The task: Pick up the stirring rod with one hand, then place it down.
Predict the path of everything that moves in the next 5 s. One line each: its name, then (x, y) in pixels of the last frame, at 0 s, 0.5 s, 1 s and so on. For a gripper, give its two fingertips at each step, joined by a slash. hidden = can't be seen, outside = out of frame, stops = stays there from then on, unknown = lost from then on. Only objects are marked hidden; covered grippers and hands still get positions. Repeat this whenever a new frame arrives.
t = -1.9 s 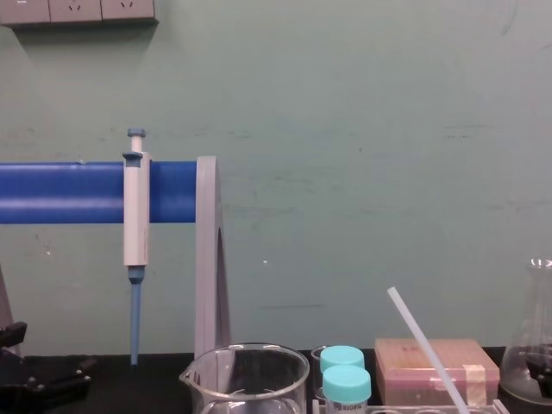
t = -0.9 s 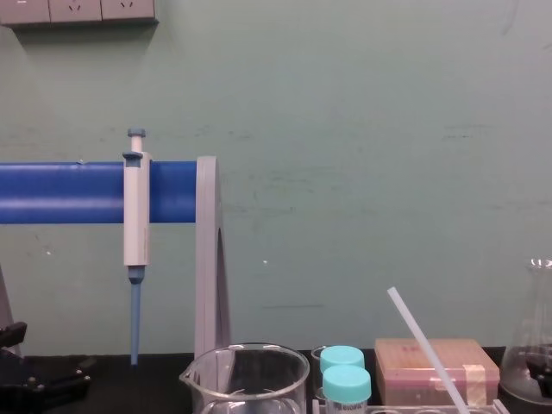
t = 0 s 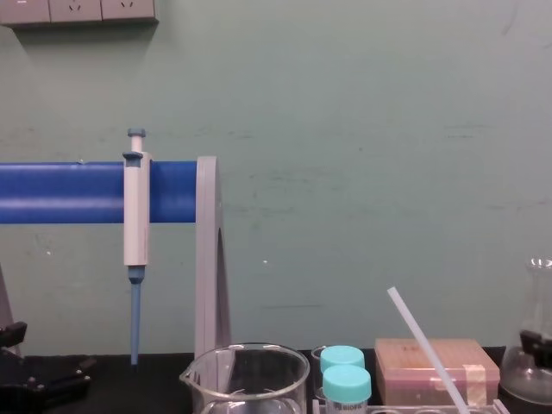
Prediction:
white translucent stirring rod: (454, 393) (454, 393) (454, 393) (454, 393) (454, 393) (453, 390) (450, 376) (464, 316) (478, 208) (485, 165) (489, 153)
right black gripper: (523, 341)/(550, 320) (455, 310)/(505, 296) (396, 352)/(439, 324) (384, 363)/(426, 334) (384, 363)/(416, 339) (393, 351)/(409, 339) (399, 330)/(407, 324) (424, 260)/(432, 255) (453, 149)/(461, 145) (464, 106)/(472, 103) (467, 94)/(475, 91)

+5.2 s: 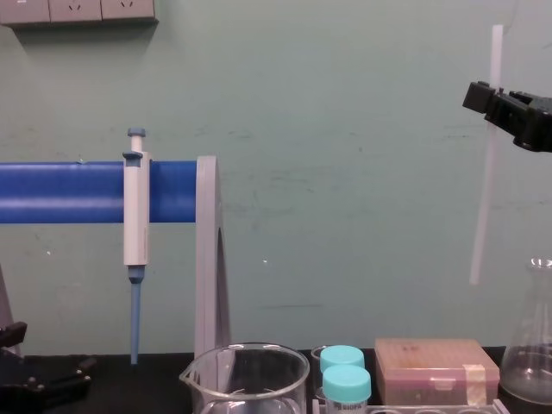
white translucent stirring rod: (489, 155) (487, 157) (488, 159) (487, 161) (486, 175) (488, 206) (489, 238) (490, 276) (488, 318) (483, 351) (479, 371)
right black gripper: (467, 96)/(474, 92) (464, 97)/(473, 93) (464, 99)/(473, 95) (464, 100)/(472, 97) (462, 116)/(470, 112) (461, 151)/(468, 146) (460, 186)/(467, 180) (459, 226)/(467, 220) (456, 268)/(464, 261) (450, 300)/(458, 293) (446, 322)/(453, 314)

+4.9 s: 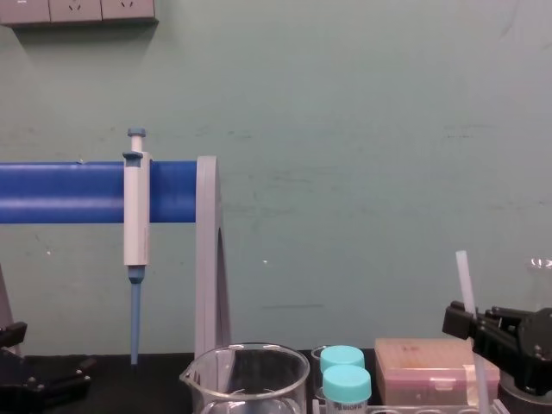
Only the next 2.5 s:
white translucent stirring rod: (480, 370) (479, 376) (461, 387) (451, 394) stops
right black gripper: (446, 321)/(453, 313) (445, 328)/(452, 319) (436, 331)/(453, 312) (437, 307)/(468, 283) (480, 286)/(514, 265) (529, 311)/(550, 292)

